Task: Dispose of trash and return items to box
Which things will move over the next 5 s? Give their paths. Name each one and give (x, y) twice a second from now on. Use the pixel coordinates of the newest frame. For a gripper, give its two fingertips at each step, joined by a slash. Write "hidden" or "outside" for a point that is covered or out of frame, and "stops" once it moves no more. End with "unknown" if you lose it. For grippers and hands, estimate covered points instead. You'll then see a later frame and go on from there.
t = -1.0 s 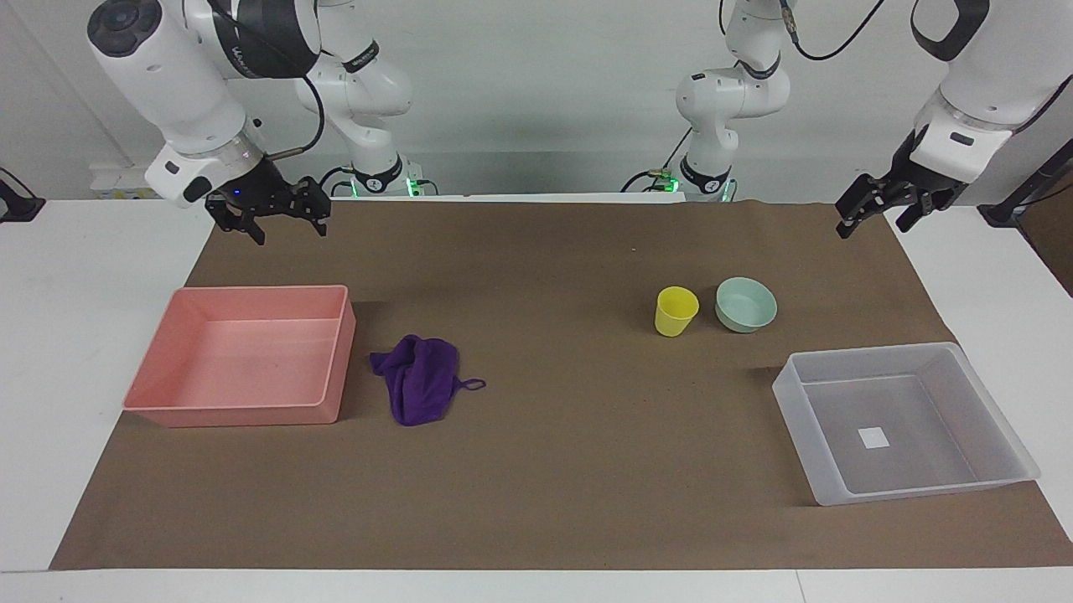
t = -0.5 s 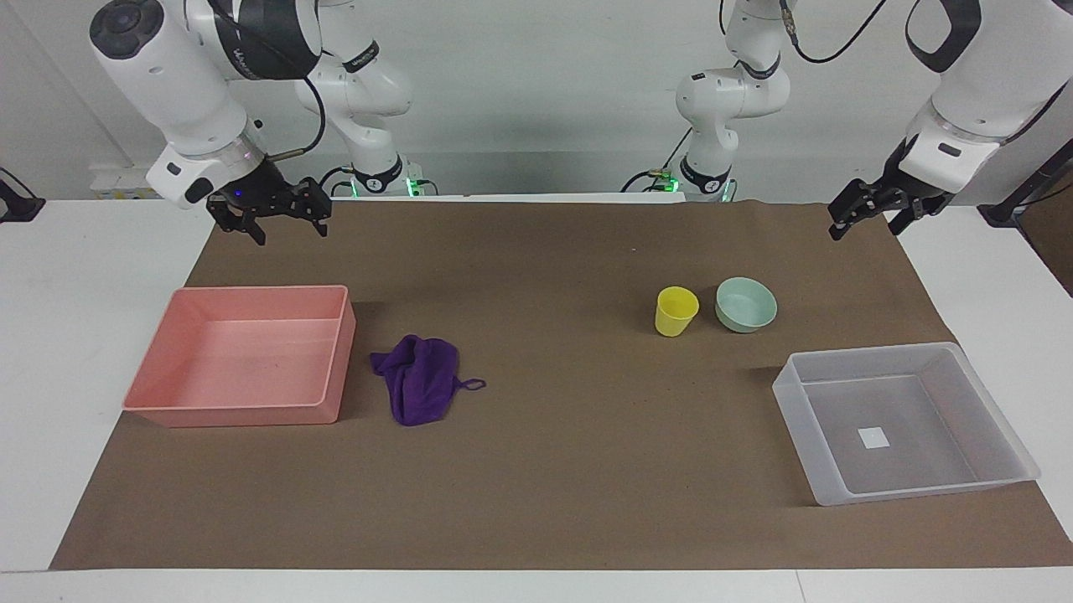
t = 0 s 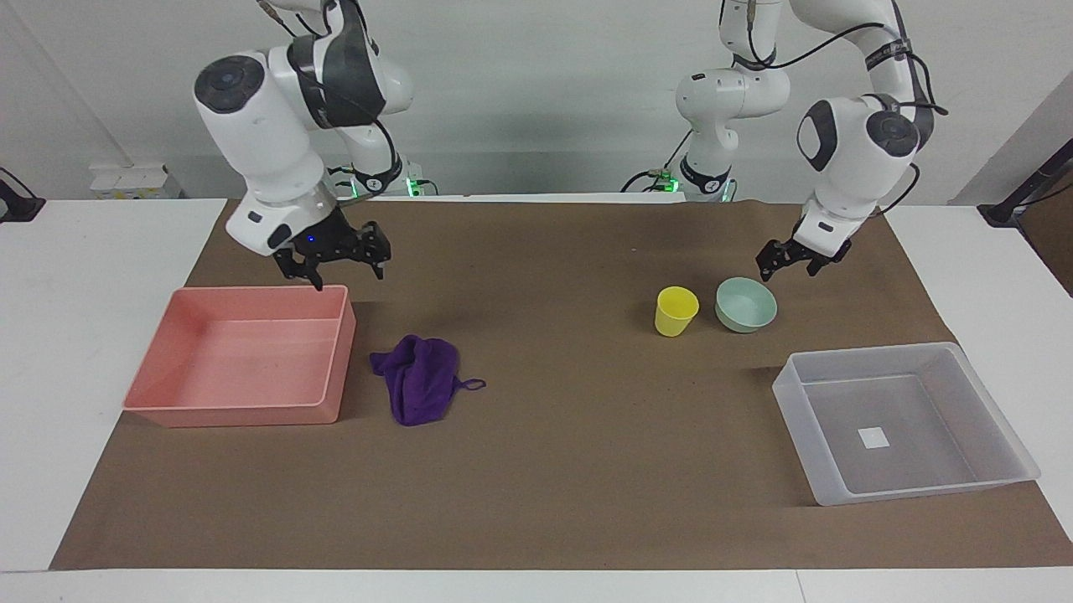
purple cloth: (421, 379) (421, 379) (421, 382) (421, 372) (386, 340) (306, 312) (259, 327) (280, 356) stops
mint green bowl: (746, 305) (745, 304) (743, 285) (802, 296) (860, 365) (861, 420) stops
robot's left gripper: (767, 278)/(810, 273) (746, 291)/(771, 287) (755, 290)/(758, 290) (840, 263)/(842, 262) (910, 383)/(912, 383) (879, 406)/(880, 406) (900, 404)/(926, 388) (734, 311)/(779, 300) (664, 293)/(706, 285) (673, 301)/(706, 293) (688, 307)/(690, 307)
robot's right gripper: (325, 289)/(380, 278) (381, 362)/(431, 352) (398, 381)/(434, 374) (418, 367)/(421, 366) (391, 323)/(395, 322) (286, 294)/(291, 293) (250, 320)/(254, 319) (271, 343)/(280, 343) (253, 324)/(301, 318) (247, 277)/(303, 269) (243, 236)/(300, 228)

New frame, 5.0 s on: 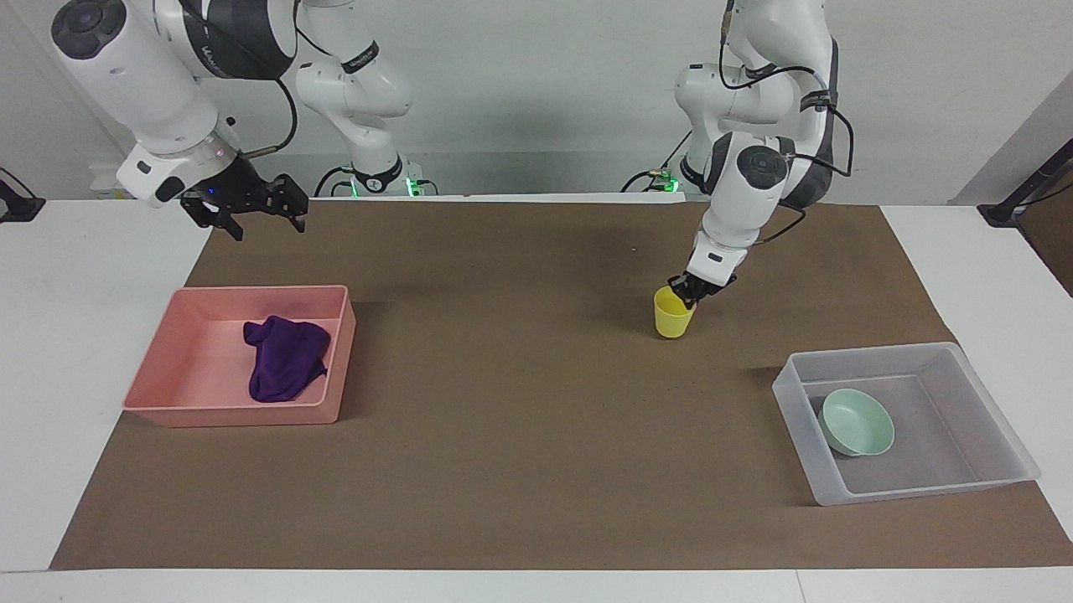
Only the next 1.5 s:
yellow cup: (674, 312) (773, 324) (881, 376) (872, 402)
robot's left gripper: (689, 307)/(690, 307) (809, 291)/(811, 290) (899, 368)/(900, 367) (874, 392)/(875, 391)
robot's right gripper: (244, 236)/(301, 228) (255, 226)/(314, 219) (259, 228)/(317, 221) (271, 232)/(329, 224)

